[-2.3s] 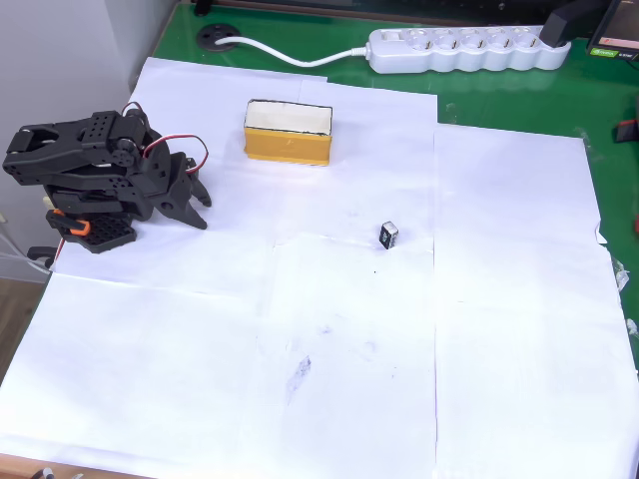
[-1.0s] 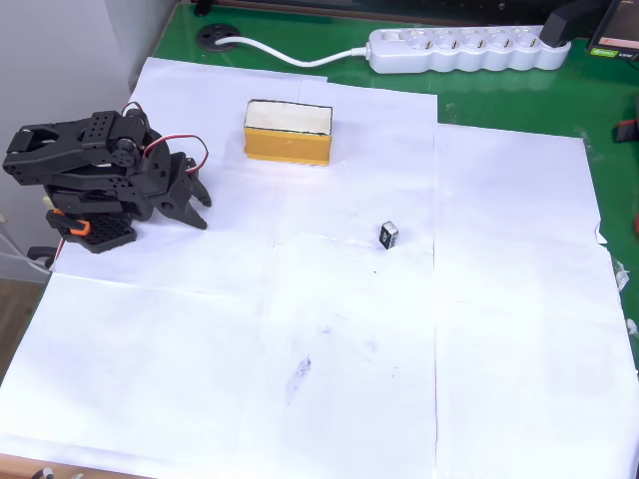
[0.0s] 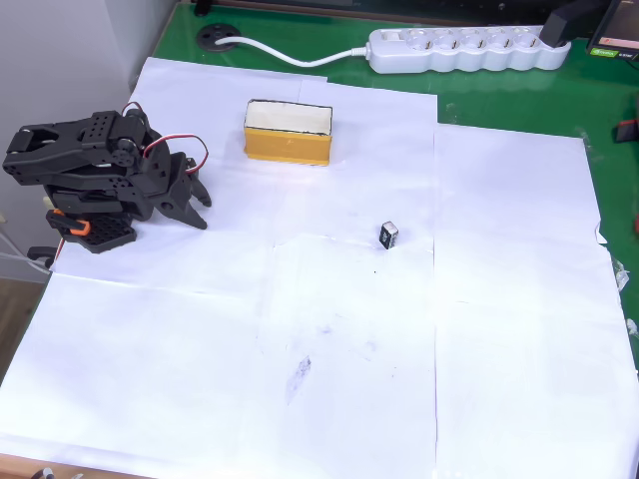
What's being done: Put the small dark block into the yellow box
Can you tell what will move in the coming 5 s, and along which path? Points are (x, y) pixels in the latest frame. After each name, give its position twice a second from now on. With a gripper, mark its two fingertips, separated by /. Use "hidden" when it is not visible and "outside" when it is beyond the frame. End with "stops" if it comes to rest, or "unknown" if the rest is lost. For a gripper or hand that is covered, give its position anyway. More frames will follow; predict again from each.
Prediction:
small dark block: (388, 236) (388, 236) (388, 236) (388, 236) (388, 236) (388, 236) (388, 236) (392, 239) (395, 244) (397, 248) (400, 253)
black robot gripper: (206, 228)/(210, 205) (211, 225)/(211, 203) (272, 209)/(267, 190) (330, 201)/(323, 184) (368, 211)/(361, 192) (389, 228)/(381, 207) (396, 246)/(388, 221) (397, 250)/(389, 225) (396, 250)/(389, 228) (396, 250)/(392, 230) (396, 250)/(394, 233)

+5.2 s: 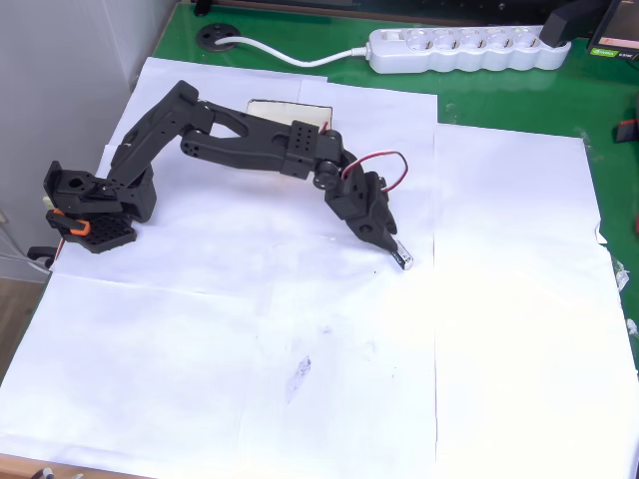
small dark block: (400, 255) (400, 255) (400, 255) (399, 255) (398, 255) (397, 256) (397, 254) (405, 179) (367, 111) (314, 98) (289, 98)
black robot gripper: (396, 250)/(395, 234) (391, 252)/(403, 230) (385, 244)/(403, 223) (386, 250)/(404, 231) (390, 261)/(406, 243) (393, 267)/(406, 252) (396, 264)/(404, 252) (405, 192)/(413, 175) (366, 122)/(373, 105) (313, 107)/(317, 91) (287, 107)/(290, 91)

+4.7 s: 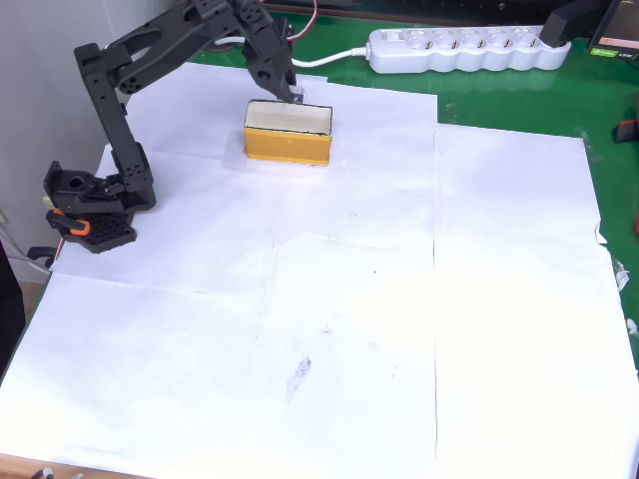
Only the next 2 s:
black robot gripper: (292, 101)/(295, 86) (284, 111)/(287, 94) (271, 127)/(274, 102) (252, 149)/(255, 108) (238, 166)/(241, 113)

